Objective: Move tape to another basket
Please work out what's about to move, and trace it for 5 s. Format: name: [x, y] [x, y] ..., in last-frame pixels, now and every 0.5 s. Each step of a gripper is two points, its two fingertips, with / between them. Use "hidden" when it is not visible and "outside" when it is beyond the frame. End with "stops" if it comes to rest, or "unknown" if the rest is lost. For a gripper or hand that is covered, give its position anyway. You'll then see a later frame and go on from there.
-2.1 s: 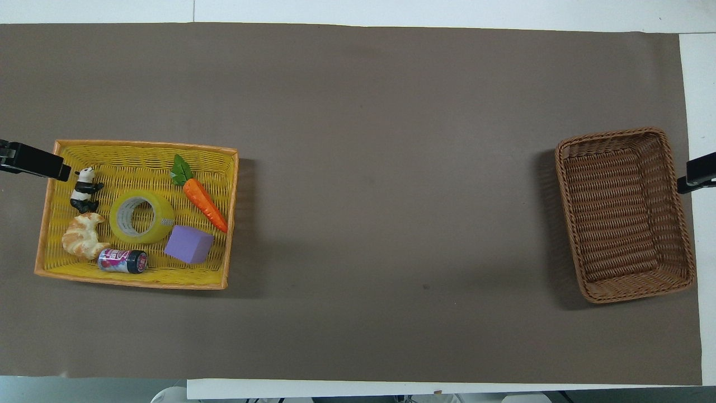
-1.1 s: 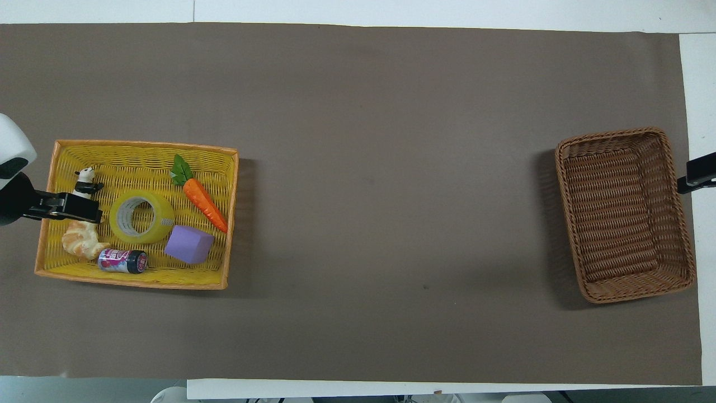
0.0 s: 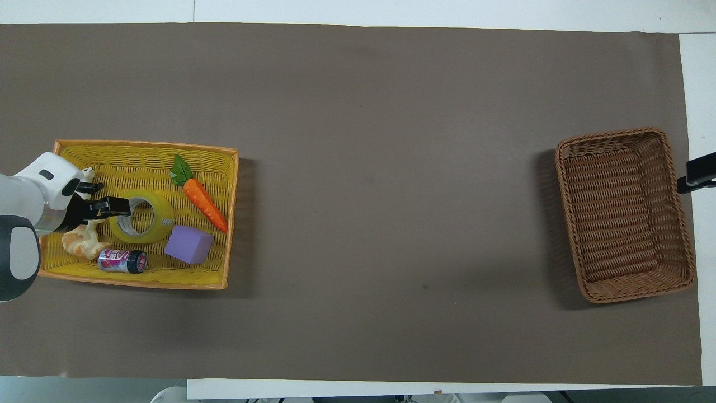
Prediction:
yellow tape roll: [142, 216] [142, 216] [143, 216] [141, 207] [168, 187] [305, 198] [354, 209] [340, 198] [322, 180] [317, 168] [318, 166]
robot's left gripper: [123, 210]/[83, 219] [133, 213]/[99, 219] [140, 216]/[111, 220] [127, 217]/[118, 218] [145, 184]/[135, 186] [301, 201]/[290, 203] [339, 212]/[329, 215] [321, 196]/[311, 197] [303, 179]/[292, 181] [301, 171]/[291, 172] [302, 169]/[291, 171]
robot's right gripper: outside/[683, 186] outside/[683, 186] outside/[683, 186] outside/[683, 186] outside/[683, 186] outside/[683, 186] outside/[683, 186] outside/[667, 187] [604, 171]/[561, 172] [485, 159]/[460, 143] [395, 156]/[360, 143]

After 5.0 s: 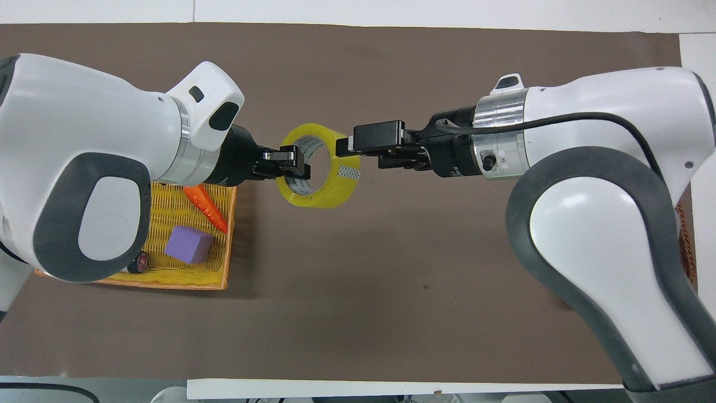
yellow tape roll: [318, 166] [320, 166] [320, 166] [321, 165] [322, 165] [323, 163] [377, 163] [540, 177] [603, 211] [621, 224] [625, 226]
robot's left gripper: [302, 170]/[292, 171] [304, 170]/[294, 171] [306, 170]/[295, 171] [306, 169]/[295, 170] [310, 166]/[291, 170] [270, 142]/[223, 152] [106, 133]/[48, 142] [2, 154]/outside [13, 158]/outside stops
robot's right gripper: [392, 158]/[356, 145] [369, 167]/[331, 155] [368, 165]/[334, 154] [362, 162]/[341, 155] [363, 162]/[342, 155] [364, 161]/[343, 154] [408, 156]/[390, 150] [570, 170]/[570, 166] [630, 210]/[632, 209] [638, 220]/[639, 220] [640, 219]/[639, 220]

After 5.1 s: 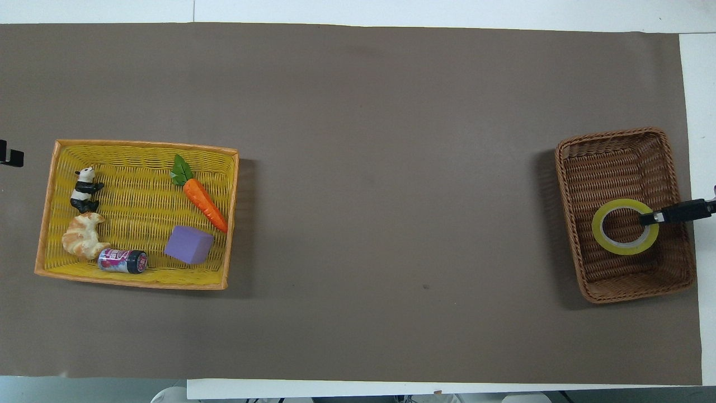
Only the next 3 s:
robot's left gripper: [13, 159]/outside [13, 159]/outside [13, 159]/outside [9, 163]/outside [28, 162]/outside [34, 162]/outside [41, 171]/outside
robot's right gripper: [640, 219]/[639, 220] [648, 215]/[646, 219] [664, 202]/[659, 209] [675, 173]/[653, 188] [660, 174]/[611, 181] outside/[669, 179] outside/[686, 174]

